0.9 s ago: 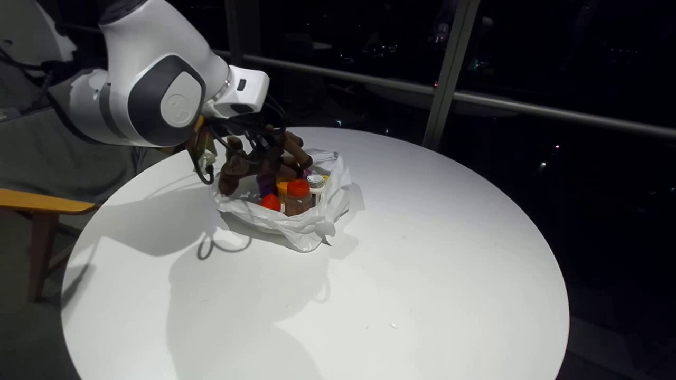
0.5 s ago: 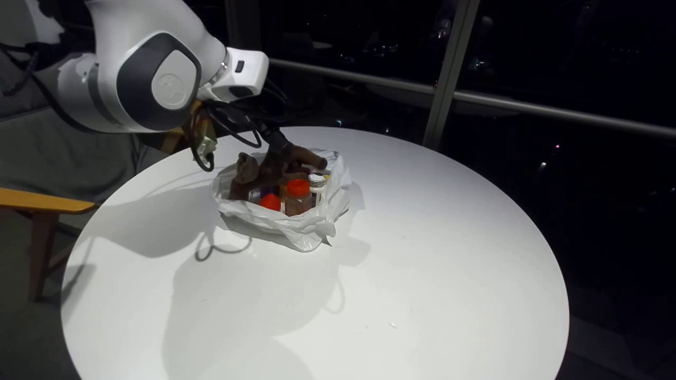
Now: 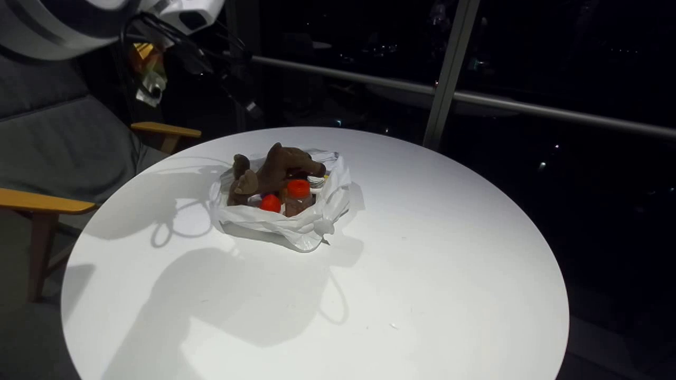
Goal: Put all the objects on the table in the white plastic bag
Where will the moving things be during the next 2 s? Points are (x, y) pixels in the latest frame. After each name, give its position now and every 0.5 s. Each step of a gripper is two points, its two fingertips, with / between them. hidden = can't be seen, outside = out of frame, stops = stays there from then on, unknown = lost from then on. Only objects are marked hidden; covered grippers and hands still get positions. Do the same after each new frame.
gripper: (258, 112)/(240, 95) (271, 65)/(246, 63) (321, 31)/(271, 34) (266, 82)/(194, 76) (230, 80)/(150, 70)

